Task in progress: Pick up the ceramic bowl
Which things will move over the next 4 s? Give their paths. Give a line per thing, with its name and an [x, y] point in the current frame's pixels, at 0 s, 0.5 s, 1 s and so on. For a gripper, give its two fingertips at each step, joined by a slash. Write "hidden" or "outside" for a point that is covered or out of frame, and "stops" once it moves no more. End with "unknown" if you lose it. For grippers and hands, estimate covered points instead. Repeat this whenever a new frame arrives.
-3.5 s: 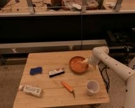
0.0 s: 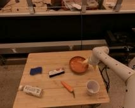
orange ceramic bowl: [79, 65] [79, 65] [80, 64] [80, 63] [80, 63] [80, 62] [80, 62] stops
robot's right gripper: [93, 69]/[83, 65] [89, 67]/[86, 66] [89, 66]/[88, 66] [89, 66]/[88, 66] [88, 65]/[88, 64] [88, 63]/[88, 63] [89, 62]/[88, 62] [89, 62]/[88, 61] [89, 61]/[89, 61]

